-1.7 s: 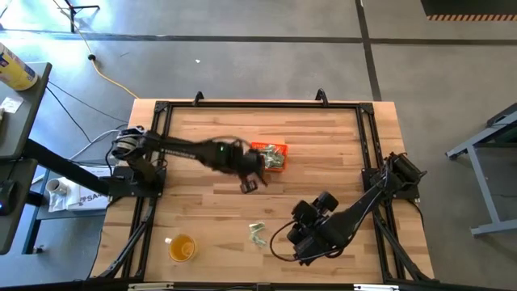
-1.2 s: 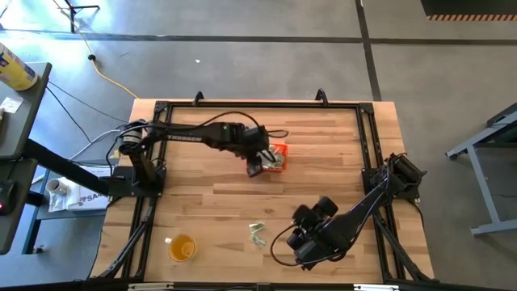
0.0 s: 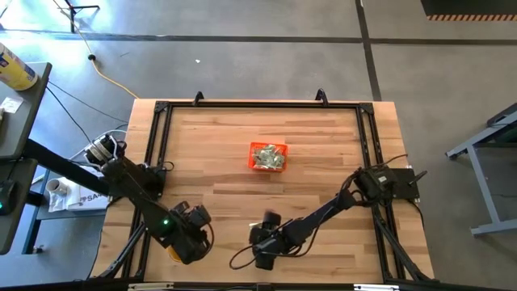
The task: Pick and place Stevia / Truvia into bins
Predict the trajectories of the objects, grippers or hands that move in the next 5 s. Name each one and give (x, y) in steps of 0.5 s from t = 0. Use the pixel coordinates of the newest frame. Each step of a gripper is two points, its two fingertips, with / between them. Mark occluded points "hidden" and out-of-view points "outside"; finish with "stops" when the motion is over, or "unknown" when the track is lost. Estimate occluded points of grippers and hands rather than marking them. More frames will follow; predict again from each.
green and white sweetener packet: (256, 226) (258, 220) (260, 216) hidden hidden hidden hidden hidden (268, 158) stops
robot's left gripper: (203, 223)/(208, 232) (201, 216)/(207, 225) (224, 209)/(228, 219) (243, 202)/(245, 211) (258, 210)/(258, 223) (258, 212)/(257, 218) (251, 178)/(251, 179) (259, 150)/(261, 157) (224, 181)/(228, 190) (244, 225)/(238, 235) (221, 172)/(216, 182)
robot's right gripper: (258, 245)/(261, 231) (258, 212)/(258, 211) (272, 153)/(273, 152) (280, 169)/(285, 161) (309, 200)/(319, 187) (310, 205)/(321, 193) (308, 200)/(319, 188) (306, 201)/(317, 189) (292, 209)/(303, 197) (265, 238)/(261, 223) (300, 180)/(298, 167)

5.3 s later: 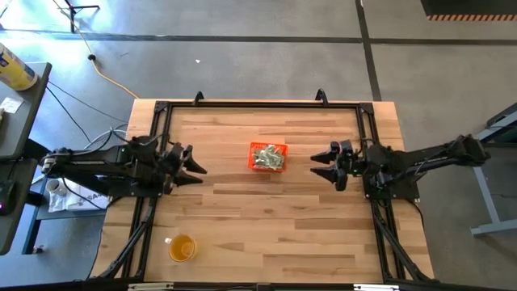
robot's left gripper: (207, 173)/(203, 181) (194, 178)/(192, 186) (196, 179)/(195, 187) (197, 171)/(198, 178) (197, 171)/(198, 178) (196, 165)/(198, 172) (201, 161)/(200, 171) (201, 166)/(198, 177) (207, 166)/(205, 176) stops
robot's right gripper: (309, 170)/(308, 160) (313, 183)/(315, 172) (319, 192)/(320, 181) (320, 189)/(319, 178) (321, 189)/(319, 177) (323, 194)/(319, 178) (323, 191)/(319, 175) (323, 190)/(319, 174) (321, 185)/(318, 169) (321, 189)/(318, 174) (324, 195)/(319, 179)

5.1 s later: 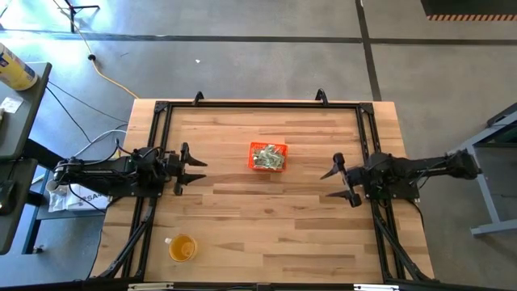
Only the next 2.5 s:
robot's right gripper: (325, 196)/(320, 180) (325, 187)/(320, 172) (322, 181)/(320, 166) stops

